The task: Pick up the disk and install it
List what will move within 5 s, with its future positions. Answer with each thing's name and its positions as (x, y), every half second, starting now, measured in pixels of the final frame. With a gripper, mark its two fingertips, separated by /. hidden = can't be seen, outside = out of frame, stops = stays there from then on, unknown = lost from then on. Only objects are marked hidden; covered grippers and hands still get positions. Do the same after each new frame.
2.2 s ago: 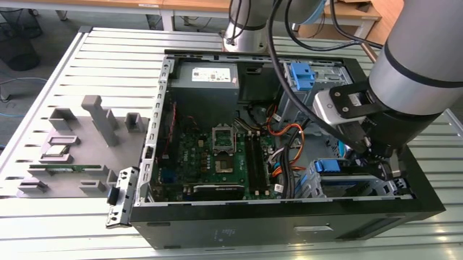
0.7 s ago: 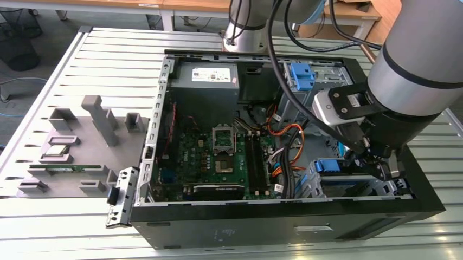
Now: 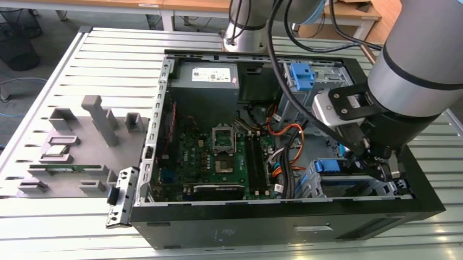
gripper: (353, 158)/(357, 165) (356, 154)/(360, 161) (360, 150)/(364, 157) (360, 149)/(364, 157) (355, 150)/(359, 158) (346, 151)/(349, 159) (346, 151)/(349, 159) (346, 151)/(349, 159) (348, 151)/(351, 159) (348, 151)/(351, 159) (342, 152)/(345, 160)

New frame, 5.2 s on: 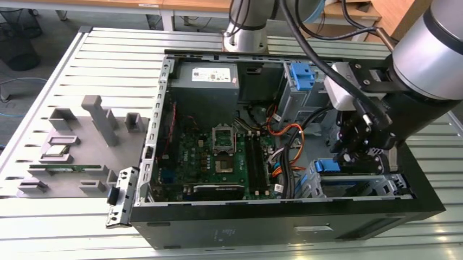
gripper: (339, 152)/(342, 160) (336, 152)/(338, 160) (339, 152)/(341, 160) (348, 152)/(351, 159) (356, 151)/(359, 159) (358, 151)/(361, 159) (360, 149)/(363, 157) (364, 144)/(368, 152) (366, 141)/(370, 149) stops

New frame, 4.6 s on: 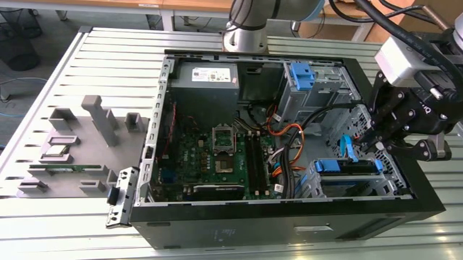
orange-wired power cable: (358, 142) (358, 142) (361, 140) (364, 139) (366, 139) stops
gripper: (367, 141)/(370, 149) (367, 141)/(370, 149) (370, 141)/(374, 148) (379, 140)/(382, 148) (382, 139)/(386, 146) (380, 135)/(384, 143) (378, 131)/(382, 139) stops

